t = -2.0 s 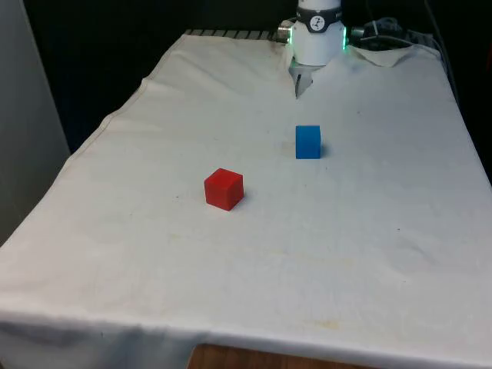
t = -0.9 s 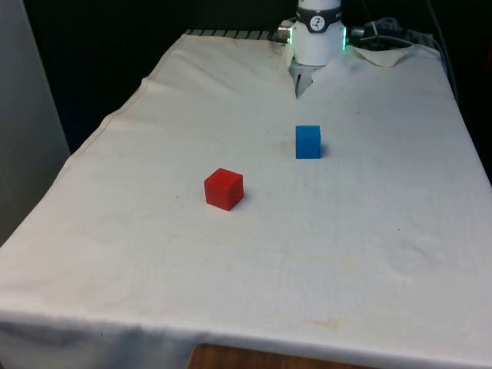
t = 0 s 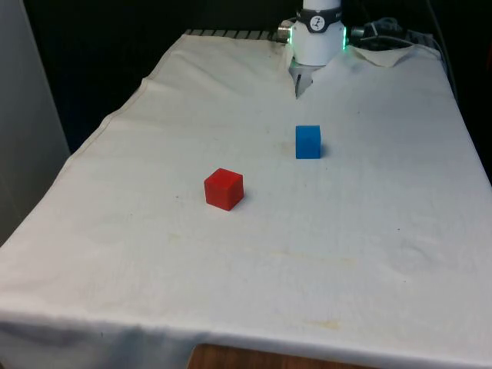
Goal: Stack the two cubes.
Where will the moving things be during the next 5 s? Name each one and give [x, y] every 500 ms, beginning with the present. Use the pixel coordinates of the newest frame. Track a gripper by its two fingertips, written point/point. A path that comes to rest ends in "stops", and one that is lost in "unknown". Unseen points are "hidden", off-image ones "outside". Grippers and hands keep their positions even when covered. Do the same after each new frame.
black two-finger gripper: [301, 14]/[359, 14] [302, 31]/[359, 31] [306, 48]/[362, 48] [309, 67]/[364, 67] [308, 88]/[361, 87] [306, 108]/[357, 106] [300, 124]/[350, 123] [294, 127]/[343, 126] [290, 129]/[338, 128] [287, 134]/[335, 133] [285, 141]/[332, 140]

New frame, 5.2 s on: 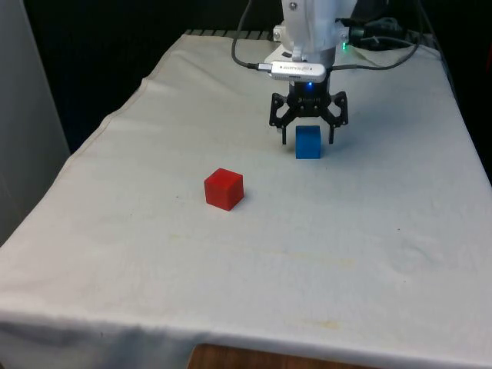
blue cube: [308, 142] [307, 142] [307, 131] [305, 114] [300, 99] [294, 85] [280, 87] [264, 94] [251, 108] [236, 125] [227, 134]
black two-finger gripper: [284, 144]/[331, 143] [293, 148]/[322, 148] [292, 137]/[322, 137] [289, 121]/[320, 120] [285, 106]/[316, 106] [279, 93]/[310, 92] [264, 95]/[297, 94] [248, 102]/[282, 102] [234, 116]/[269, 116] [219, 132]/[255, 134] [209, 141]/[245, 143]

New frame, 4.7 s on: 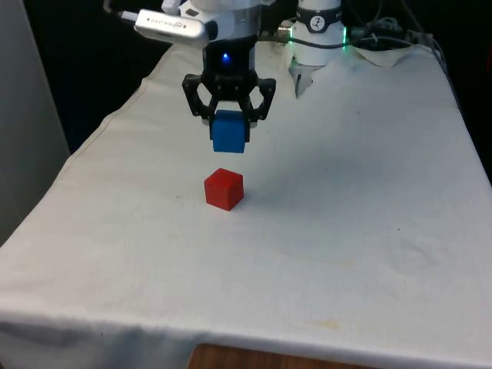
blue cube: [229, 131] [225, 136] [224, 149] [222, 160] [220, 164] [221, 165] [224, 165] stops
black two-finger gripper: [211, 138]/[248, 141] [208, 142]/[244, 145] [207, 155]/[242, 158] [205, 166]/[240, 169] [203, 169]/[238, 173] [204, 171]/[238, 173] [208, 171]/[242, 172] [206, 170]/[247, 170] [199, 166]/[252, 166] [197, 152]/[253, 151] [200, 137]/[257, 133]

